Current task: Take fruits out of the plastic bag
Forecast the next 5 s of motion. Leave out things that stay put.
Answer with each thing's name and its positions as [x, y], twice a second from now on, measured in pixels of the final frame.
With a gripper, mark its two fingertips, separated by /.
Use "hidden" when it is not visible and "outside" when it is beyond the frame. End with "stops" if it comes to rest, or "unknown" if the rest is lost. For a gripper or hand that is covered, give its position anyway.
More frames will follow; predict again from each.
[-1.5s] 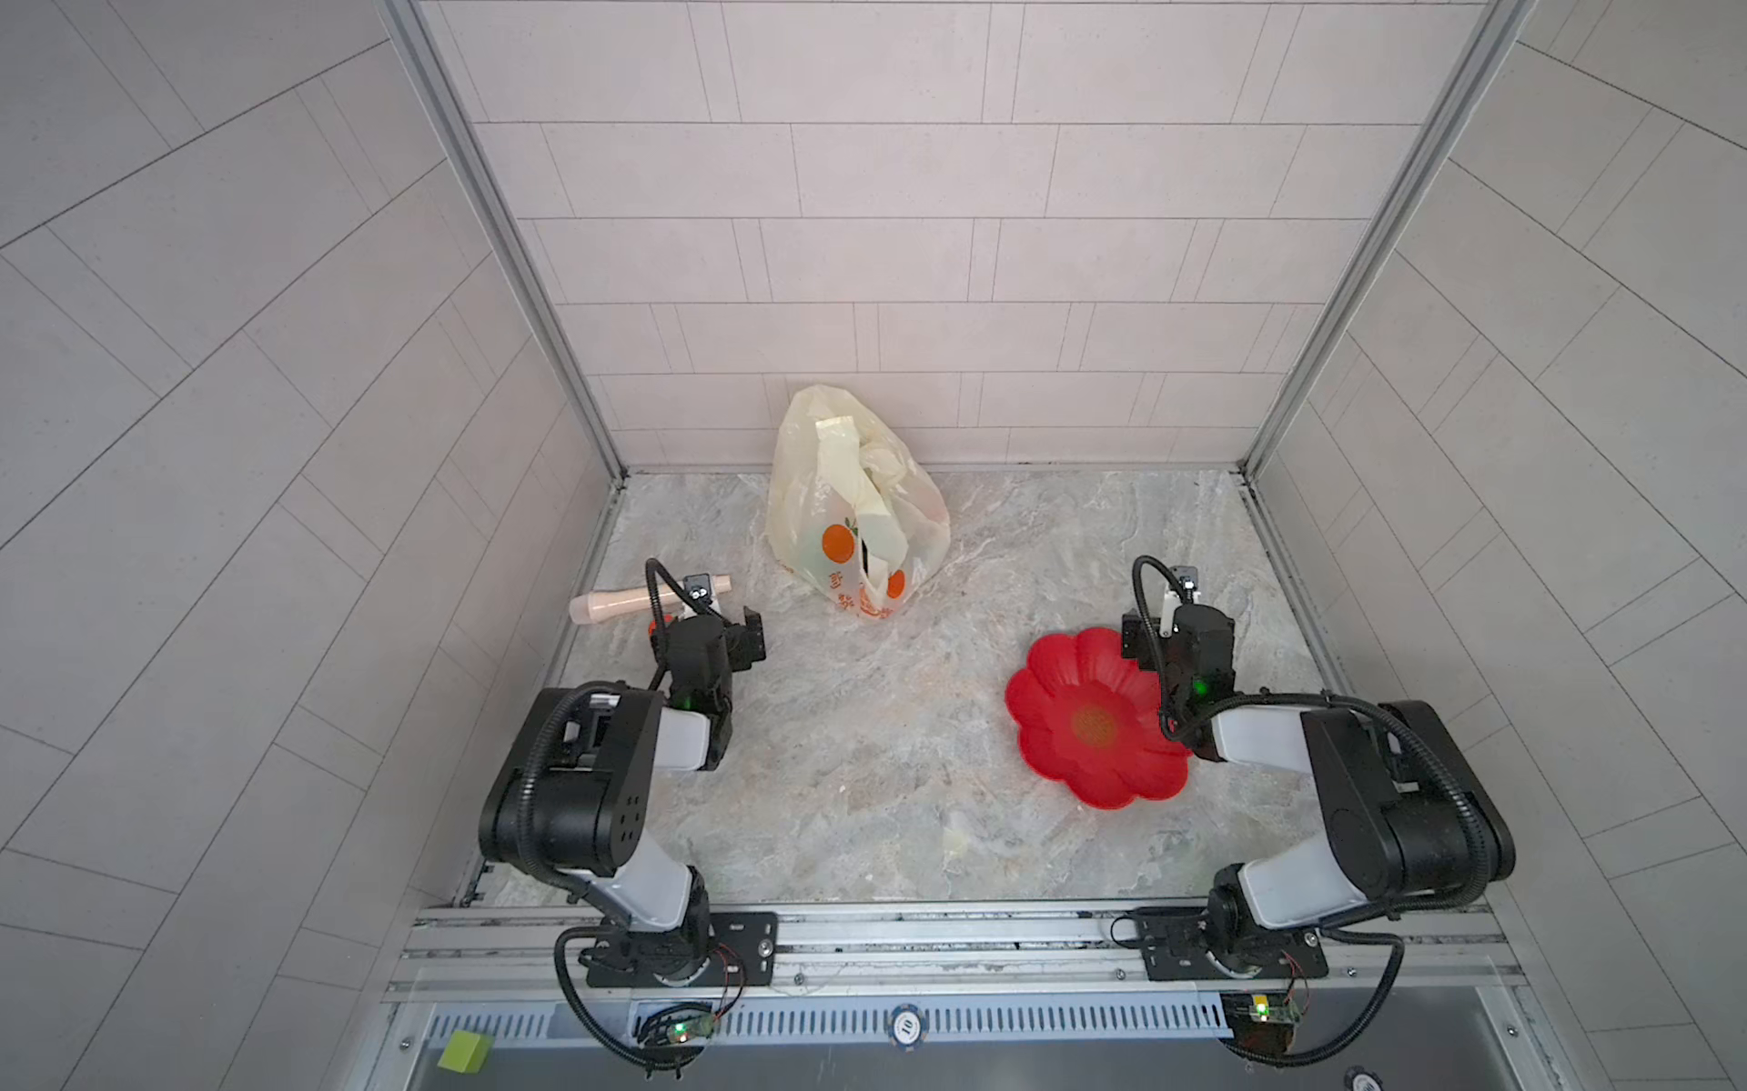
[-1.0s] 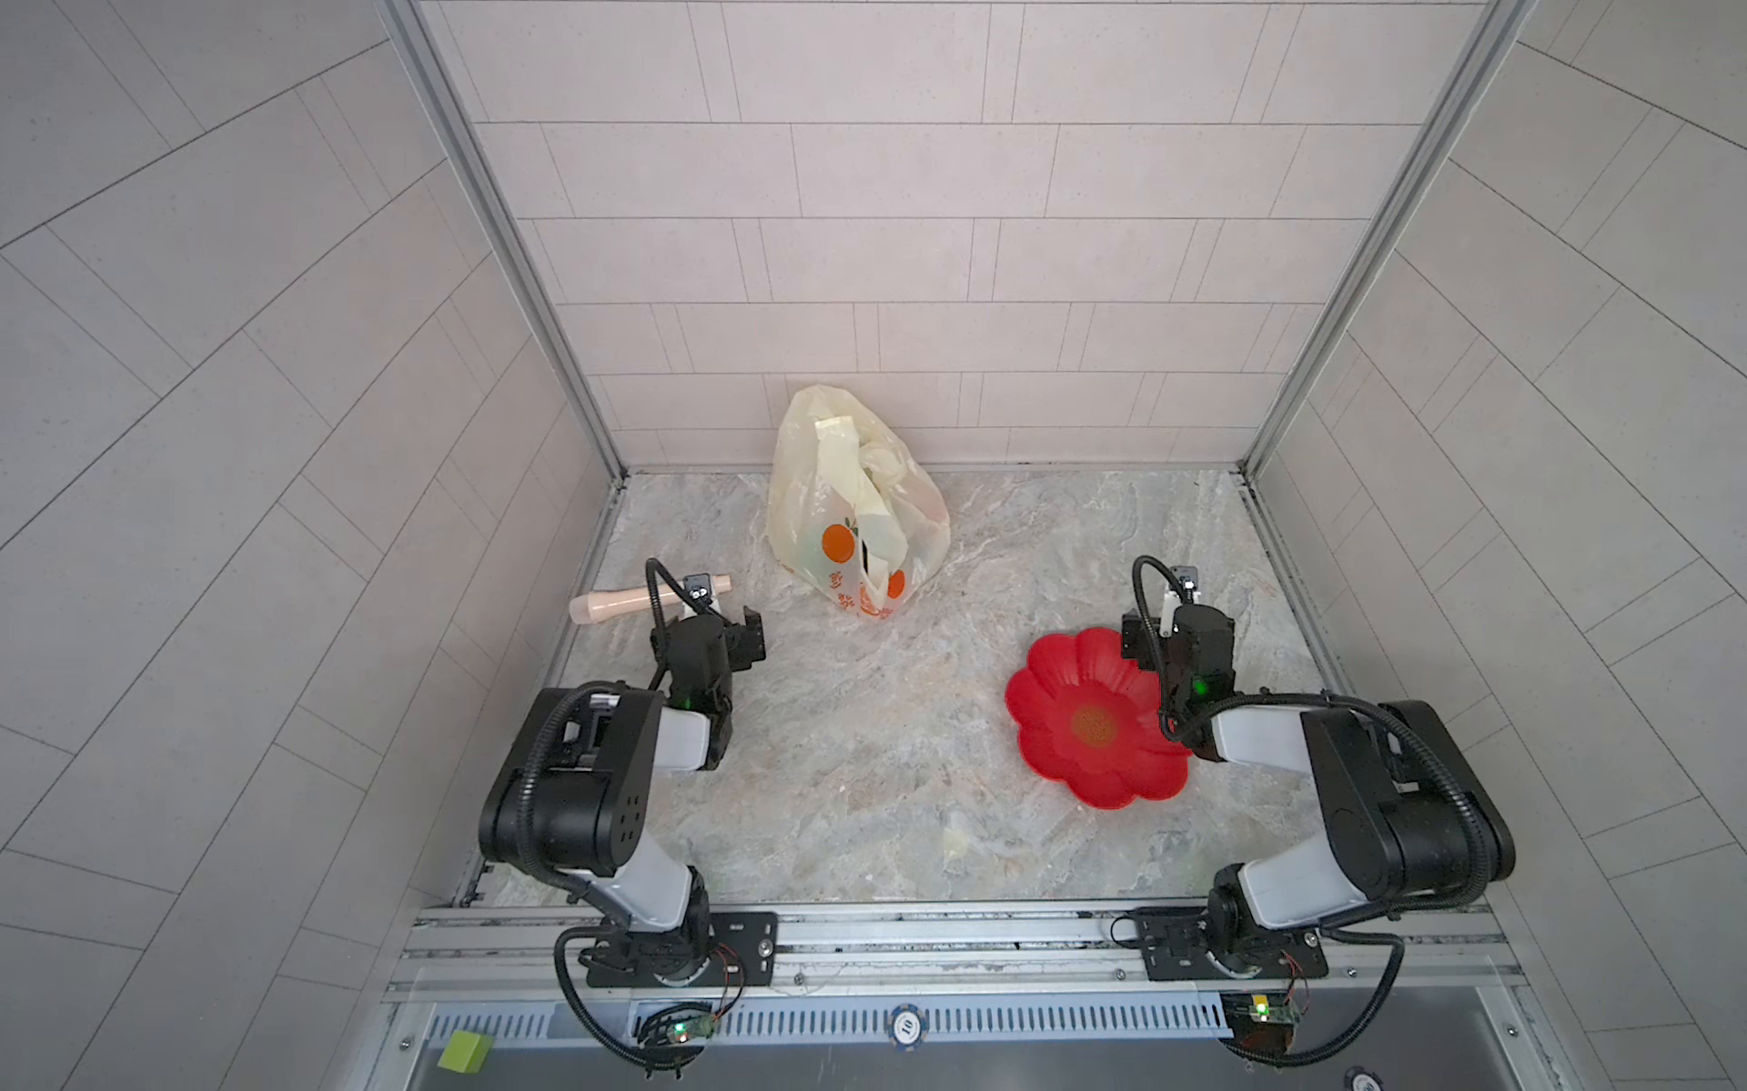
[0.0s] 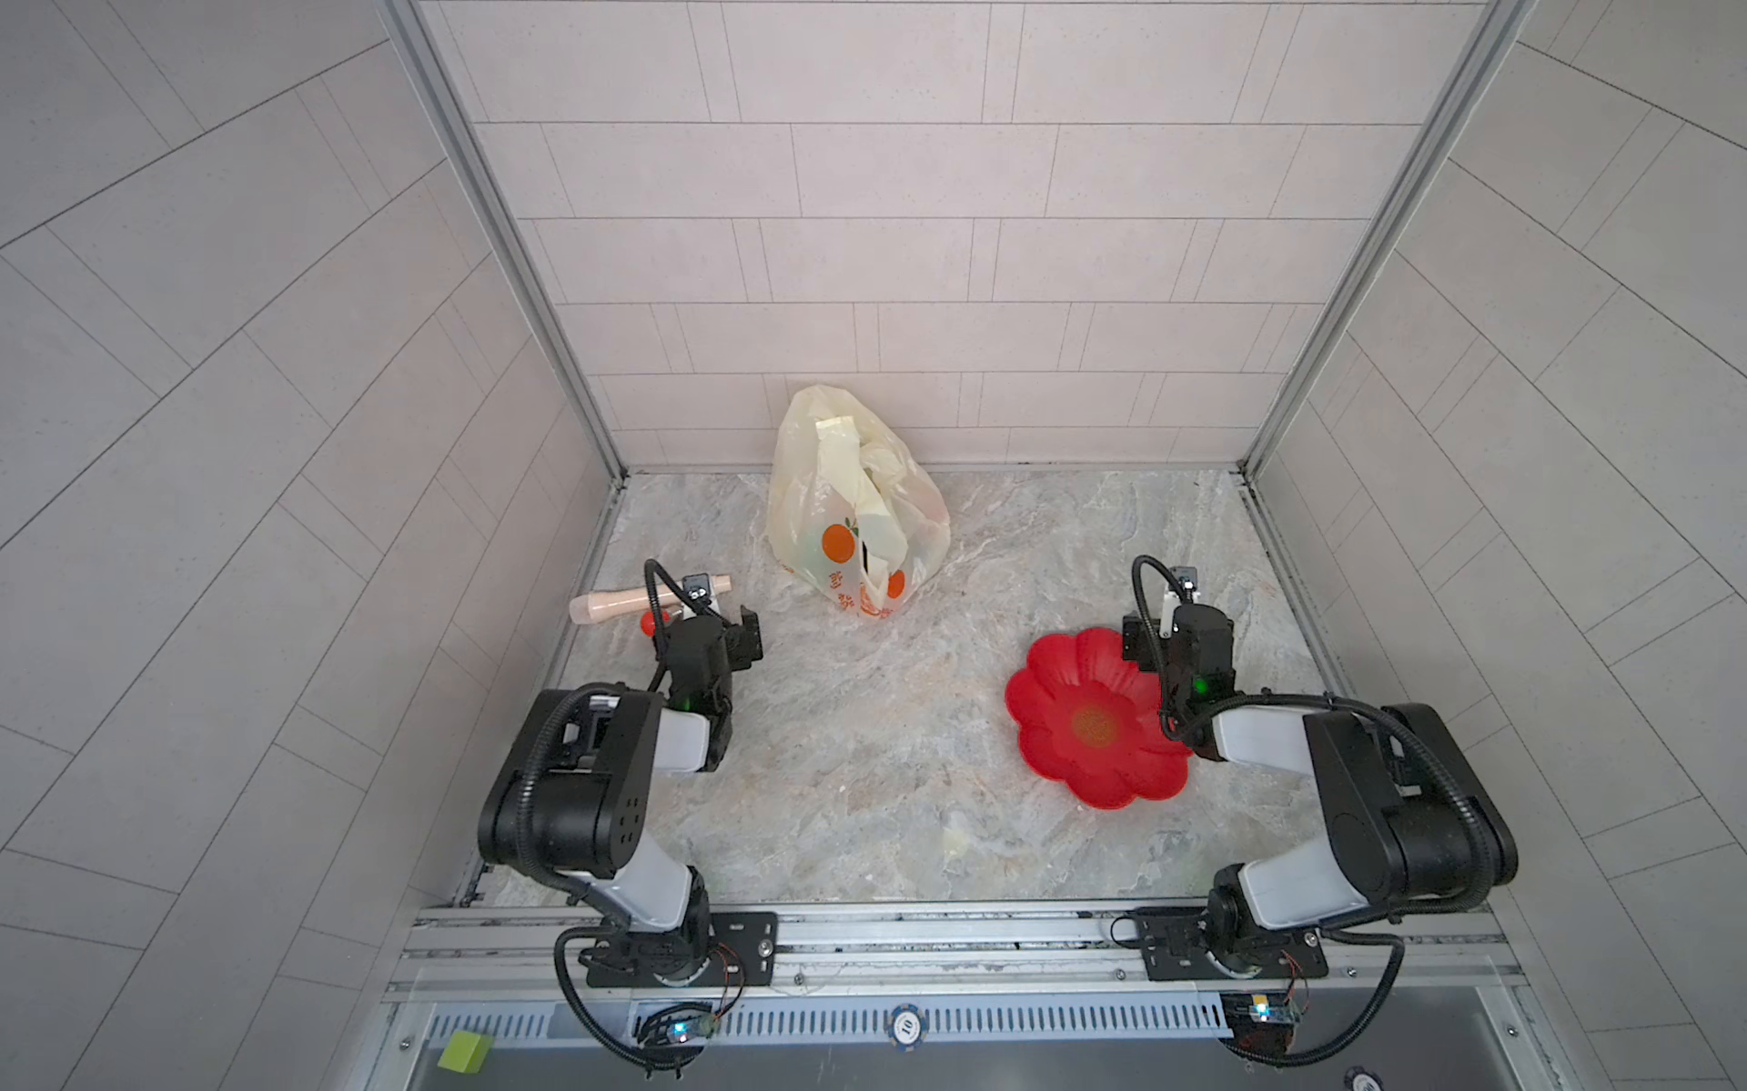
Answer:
translucent cream plastic bag: [854, 505] [854, 505] [854, 505] [854, 505] [854, 505] [854, 507] [854, 513] [854, 515] [854, 515] [854, 518] [859, 544]
left gripper: [745, 616]/[756, 616] [741, 562]/[755, 565] [737, 507]/[753, 513] [786, 445]/[803, 455] [846, 417]/[857, 434] [835, 425]/[843, 436] [841, 439]/[849, 450] [838, 453]/[846, 464] [827, 477]/[835, 485] [830, 475]/[835, 483] [816, 497]/[820, 505]
right gripper: [1125, 625]/[1138, 619] [1114, 622]/[1129, 612] [1103, 619]/[1119, 606] [1048, 622]/[1065, 606] [1021, 625]/[1037, 606] [955, 562]/[972, 543] [904, 507]/[920, 491] [849, 510]/[868, 494] [852, 521]/[871, 505] [854, 507]/[863, 502] [883, 514]/[890, 508]

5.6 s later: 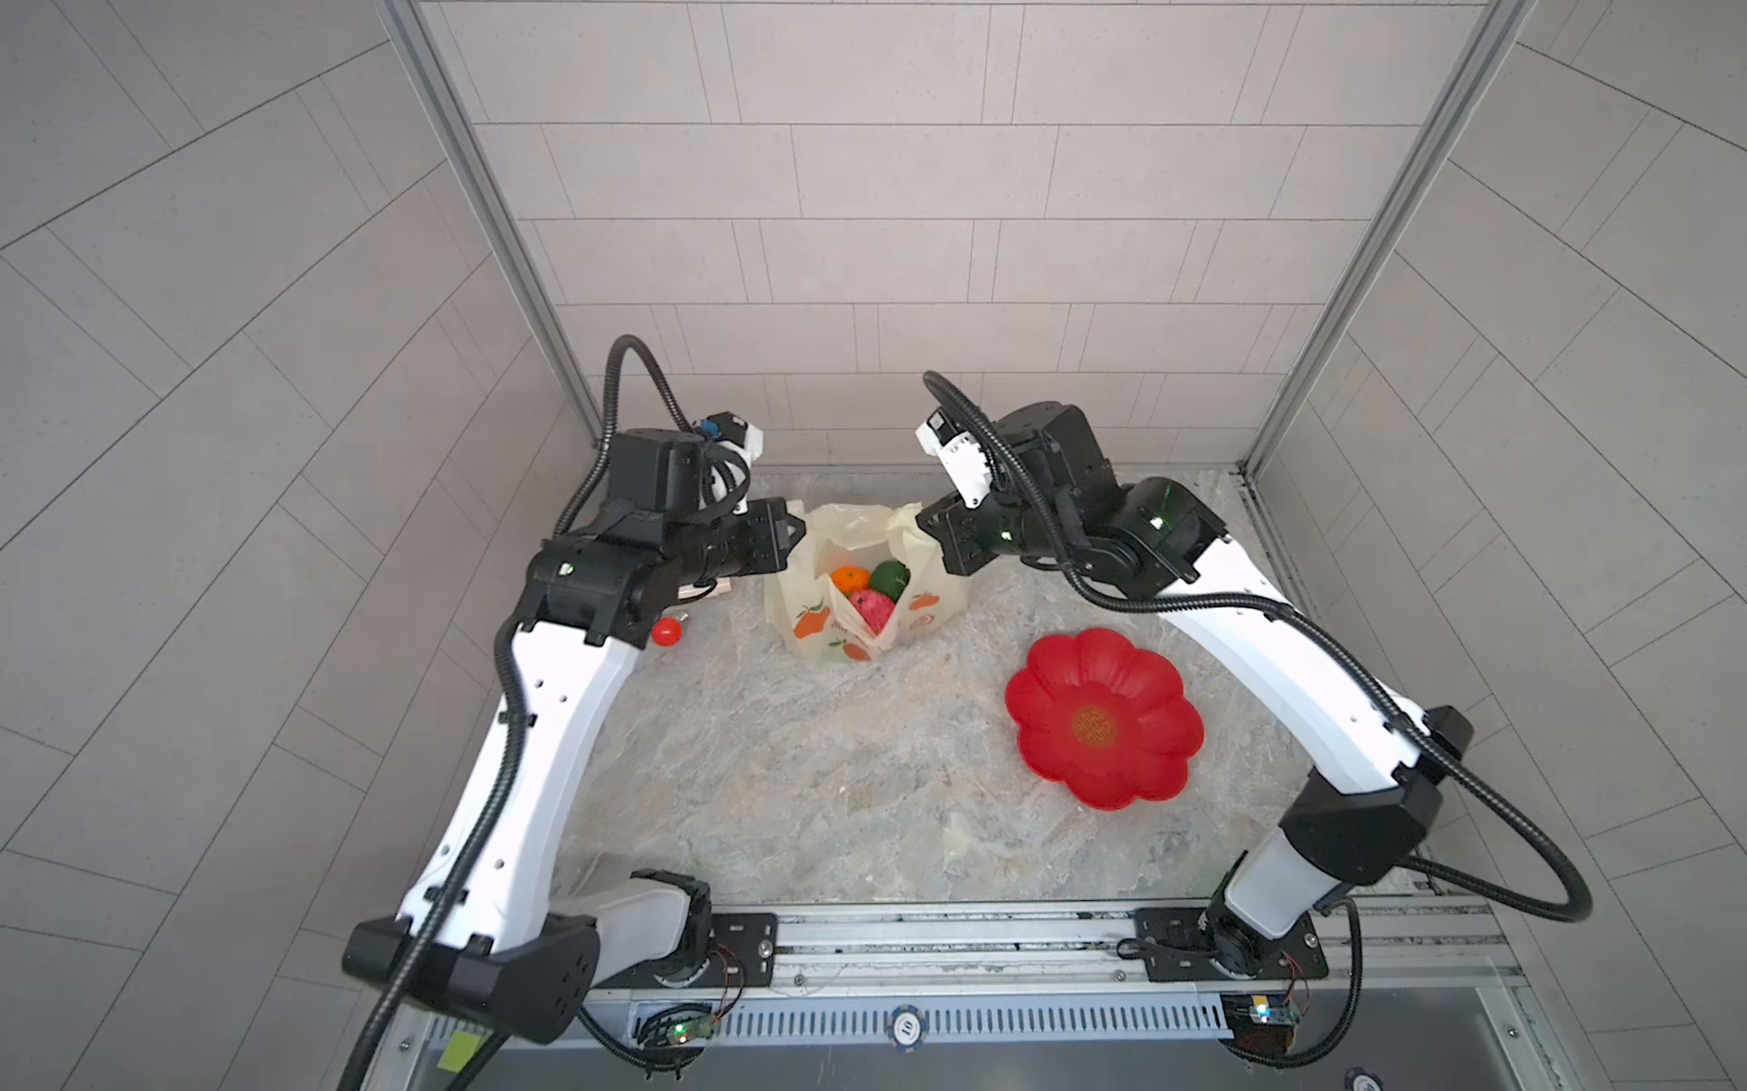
translucent cream plastic bag: [865, 576] [879, 712] [873, 745] [873, 764] stops
green grape bunch: hidden [852, 739] [838, 756] stops
pinkish-red round fruit: [873, 608] [879, 775] [857, 807] [852, 821] [850, 824] [849, 826] hidden hidden [854, 821] stops
dark green avocado: [890, 578] [904, 720] hidden hidden hidden hidden hidden hidden hidden hidden hidden
orange fruit: [849, 581] [868, 706] hidden hidden hidden hidden hidden hidden hidden hidden hidden
left gripper: [800, 524]/[803, 532] [762, 644]/[764, 649] [792, 739]/[794, 745] [775, 766]/[775, 772] [775, 772]/[775, 778] [777, 777]/[777, 782] [781, 772]/[781, 778] [779, 778]/[779, 784] [776, 800]/[776, 808] stops
right gripper: [917, 521]/[923, 515] [920, 625]/[925, 616] [980, 734]/[983, 726] [1018, 717]/[1037, 679] [945, 754]/[969, 711] [881, 781]/[908, 739] [857, 775]/[887, 747] [863, 776]/[897, 749] [899, 786]/[934, 754] [879, 788]/[913, 757] [863, 786]/[898, 754]

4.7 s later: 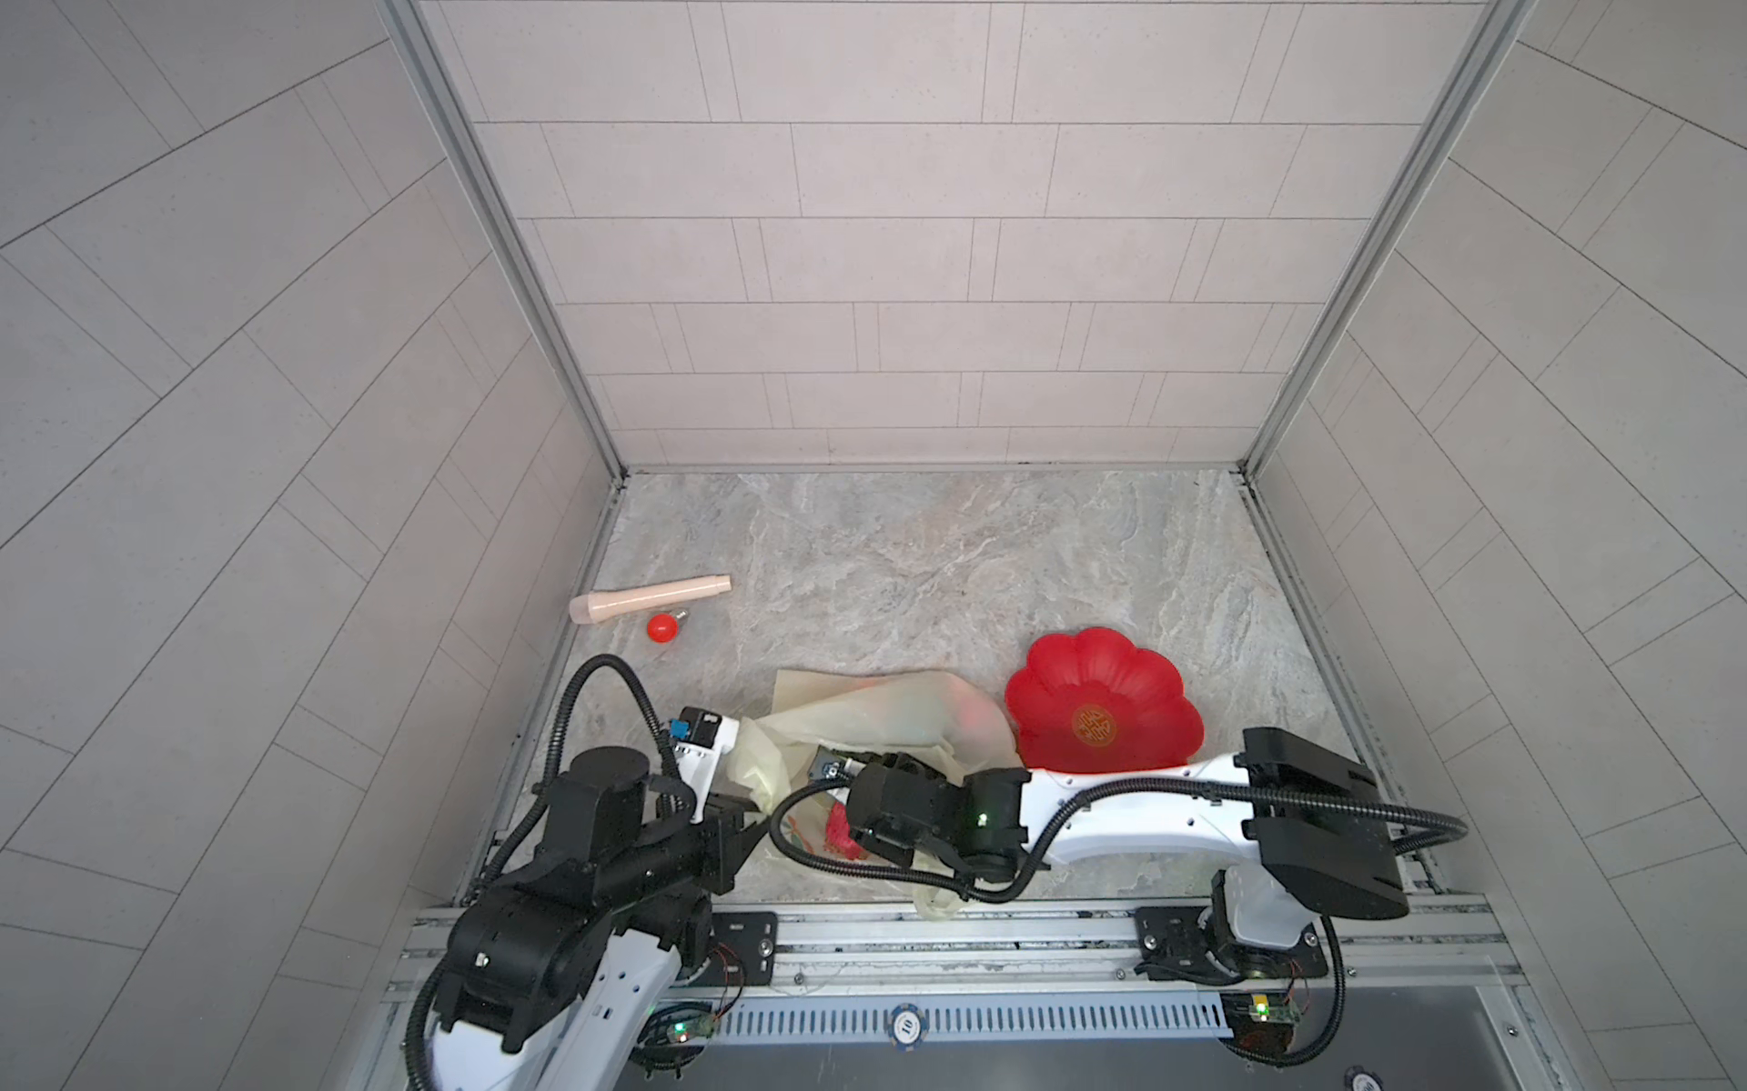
green grape bunch: [835, 772] [838, 767] [841, 762] [839, 765] [838, 769] [840, 771] [842, 764] [847, 748] [848, 717] [875, 672] [1008, 625]
left gripper: [770, 813]/[770, 818] [774, 811]/[774, 818] [775, 810]/[775, 818] [775, 807]/[775, 816] [778, 805]/[778, 813] [774, 803]/[774, 809] [771, 782]/[771, 788] [770, 746]/[770, 753] [771, 729]/[771, 736] stops
right gripper: [865, 788]/[898, 758] [862, 784]/[898, 751] [850, 776]/[887, 743] [831, 766]/[865, 735] [824, 761]/[857, 728] [840, 755]/[861, 736] [854, 743]/[869, 731] [866, 725]/[880, 714] [872, 690]/[884, 680] [902, 643]/[913, 632] [1031, 604]/[1042, 593]

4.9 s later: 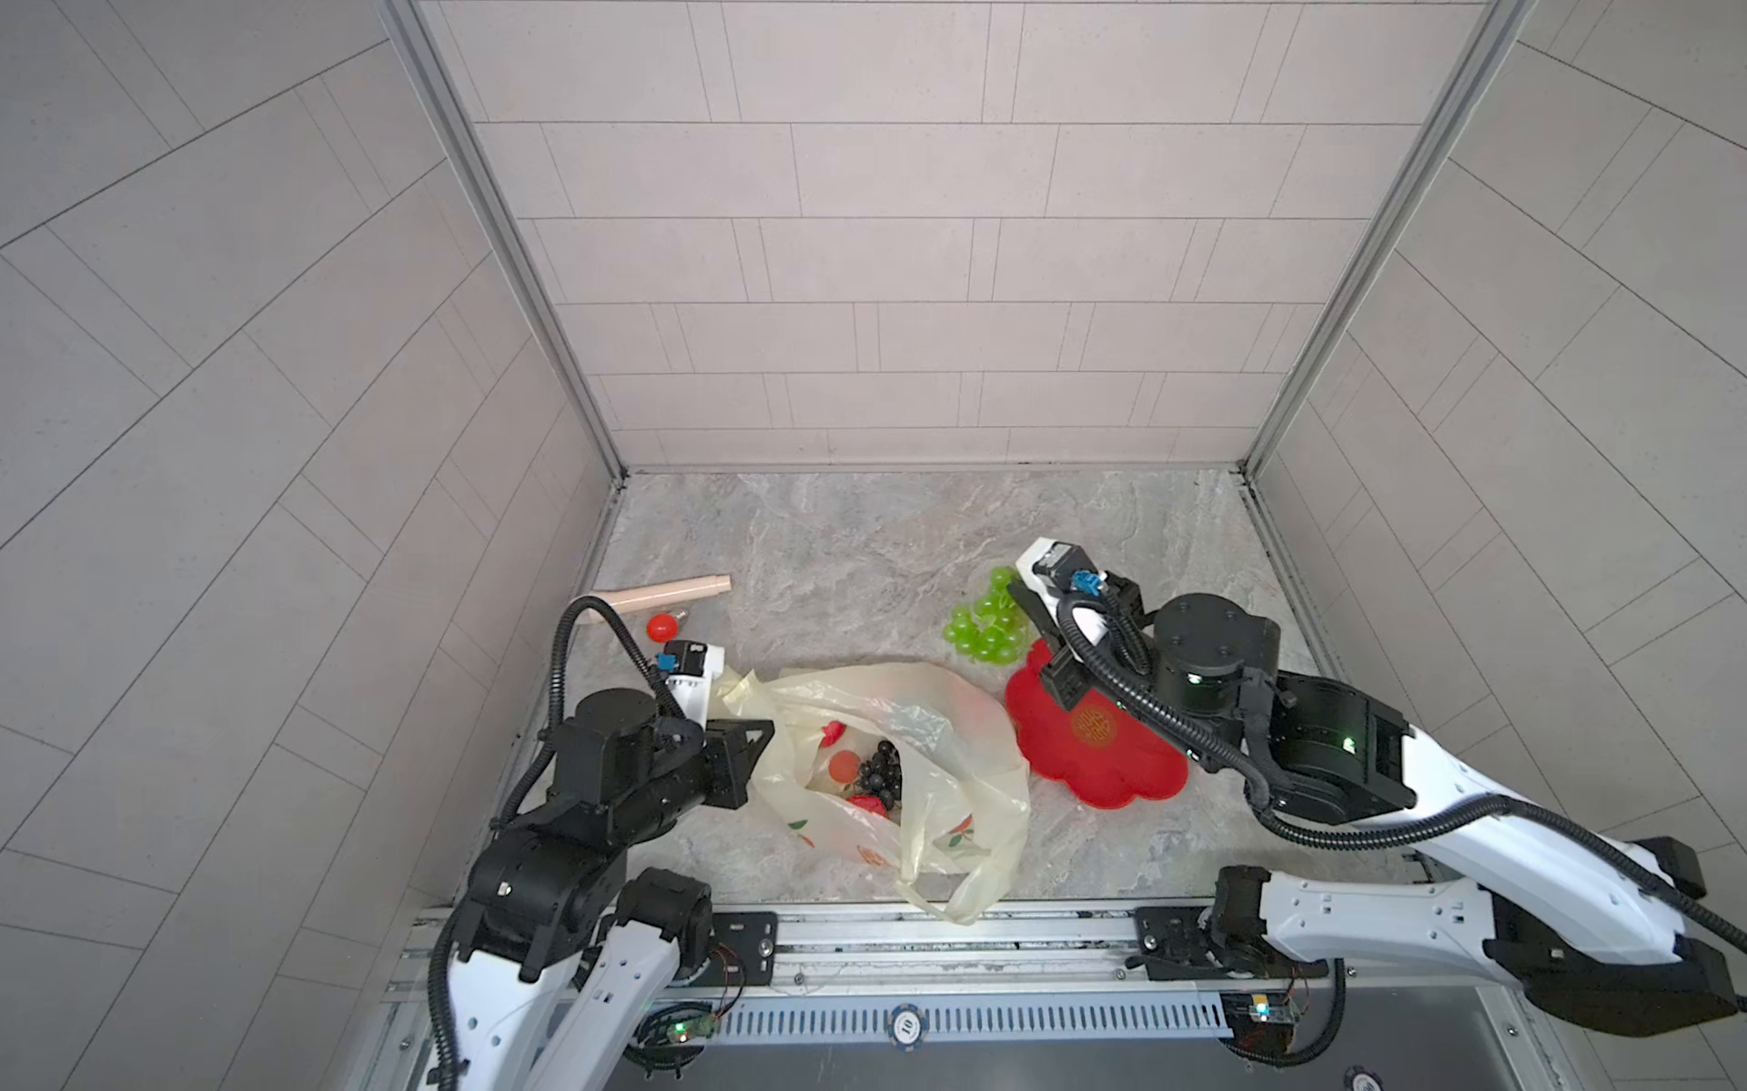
green grape bunch: [991, 619] [1075, 646] [1103, 680] [1089, 697] [1078, 705] [1069, 712] hidden hidden hidden [1071, 703] [1070, 704]
left gripper: [773, 723]/[773, 731] [773, 723]/[773, 731] [773, 723]/[773, 731] [773, 723]/[773, 731] [773, 723]/[773, 731] [773, 723]/[773, 731] [779, 727]/[779, 735] [790, 734]/[790, 742] [800, 741]/[800, 749] [794, 768]/[794, 776] [799, 798]/[799, 806]
right gripper: [1016, 595]/[1026, 584] [1094, 641]/[1102, 630] [1118, 681]/[1126, 670] [1099, 696]/[1109, 685] [1079, 696]/[1093, 686] [1071, 689]/[1094, 681] [1027, 695]/[1054, 682] [956, 711]/[982, 692] [885, 728]/[910, 702] [847, 771]/[879, 740] [881, 780]/[908, 752]

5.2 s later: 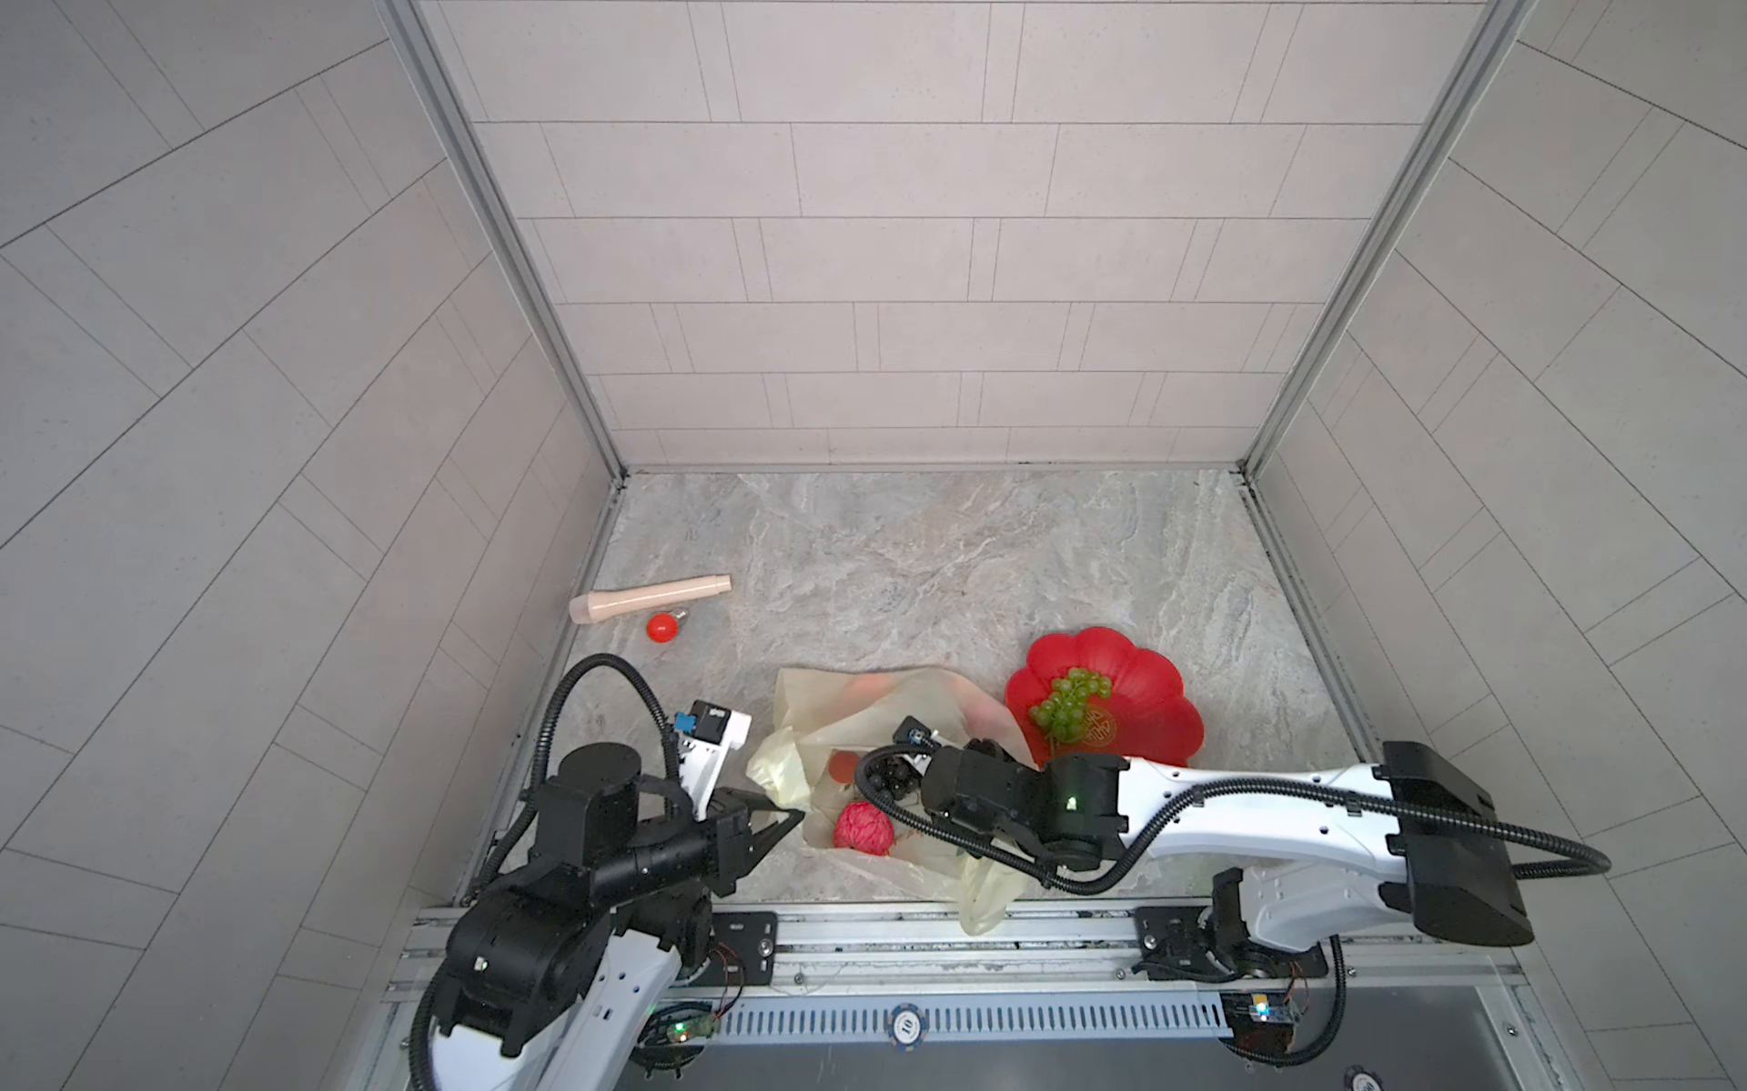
dark purple grape bunch: [890, 777] hidden [890, 777] [890, 775] [890, 777] hidden hidden hidden [887, 766] [879, 748] [865, 725]
left gripper: [803, 810]/[803, 818] [805, 826]/[805, 835] [803, 840]/[803, 848] [808, 846]/[808, 854] [808, 849]/[808, 858] [808, 851]/[808, 859] [808, 851]/[808, 859] [808, 849]/[808, 857] [808, 848]/[808, 856] [804, 835]/[804, 844] [787, 785]/[787, 793]
right gripper: [898, 783]/[923, 756] [863, 783]/[890, 753] [871, 786]/[898, 756] [865, 777]/[893, 750] [865, 779]/[897, 754] [879, 775]/[904, 745] [873, 766]/[898, 742] [867, 762]/[889, 744] [873, 751]/[890, 737] [871, 727]/[888, 714] [859, 696]/[876, 683]

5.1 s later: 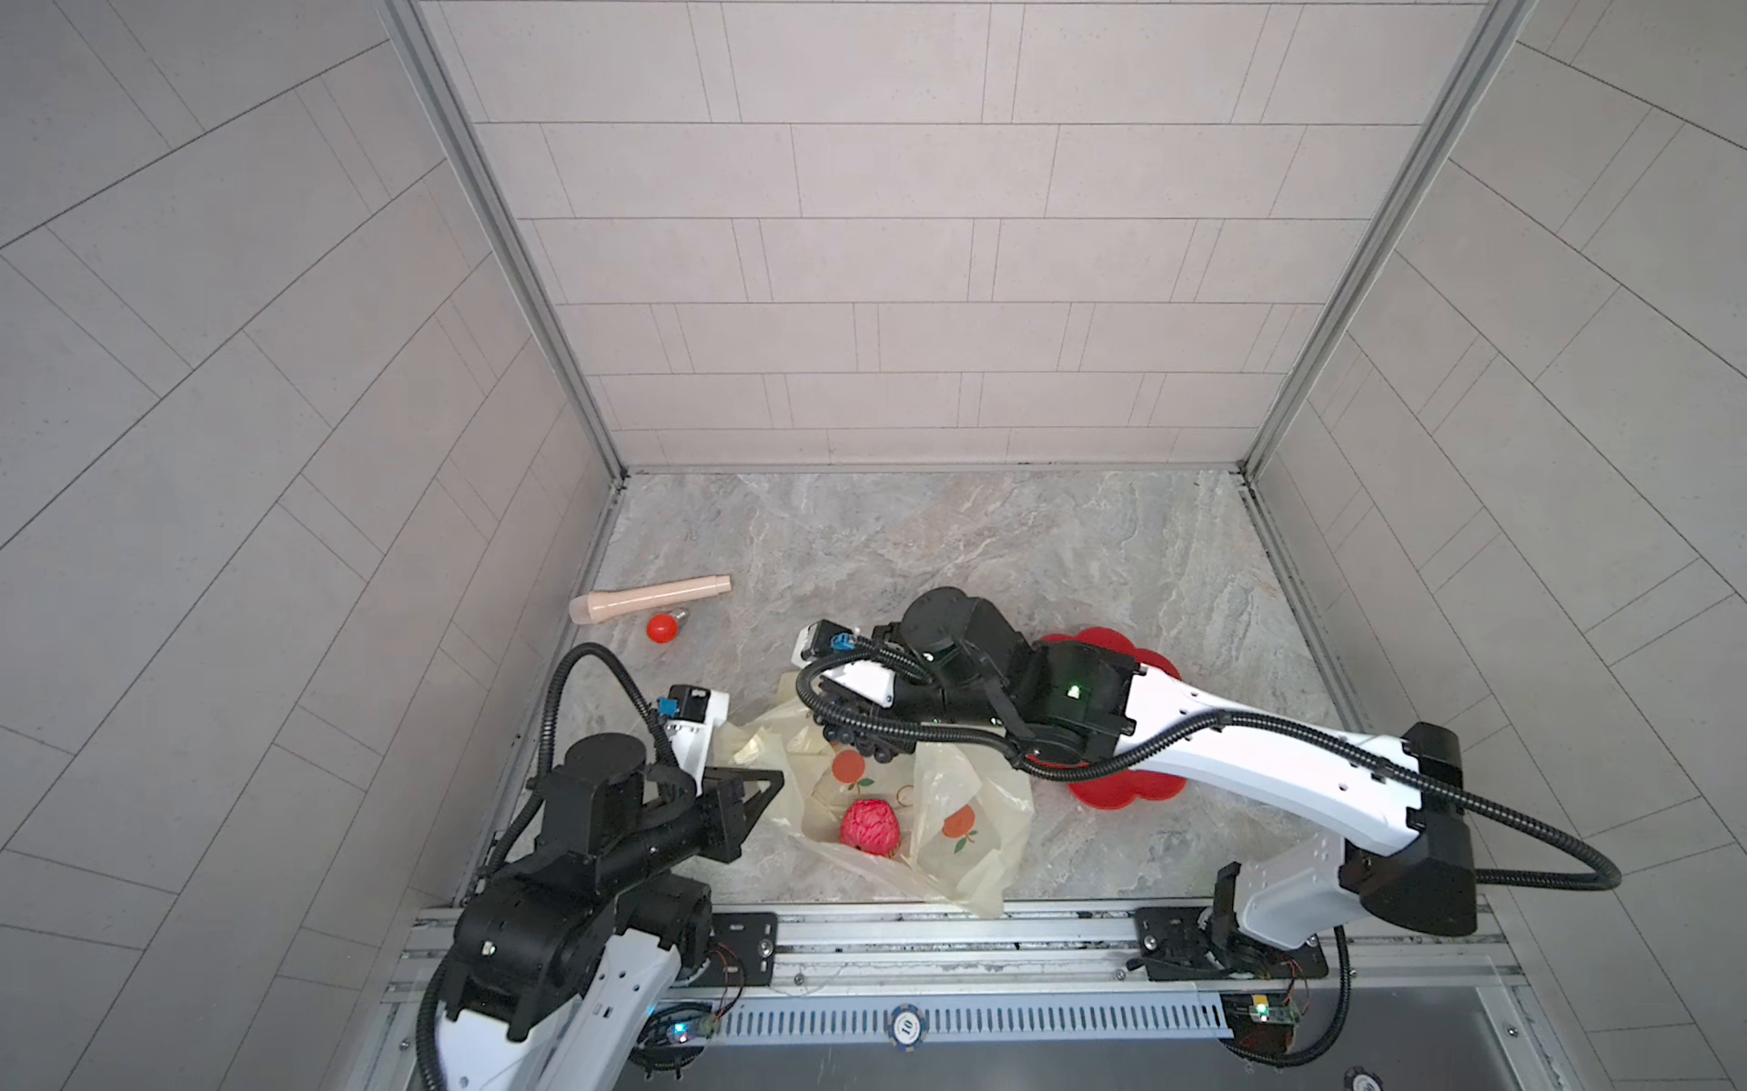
dark purple grape bunch: [863, 720] [858, 682] [920, 642] [1065, 621] [1138, 661] [1130, 685] [1119, 720] stops
dark green avocado: hidden [878, 759] [851, 765] stops
left gripper: [783, 775]/[783, 783] [784, 741]/[784, 749] stops
right gripper: [857, 690]/[873, 676] [837, 642]/[853, 628] [904, 588]/[918, 575] [1053, 577]/[1070, 566] [1120, 628]/[1137, 617] [1117, 652]/[1133, 641] [1111, 685]/[1127, 674] [1111, 685]/[1130, 674] [1103, 660]/[1136, 655] [1100, 690]/[1130, 679] [1095, 687]/[1125, 676]

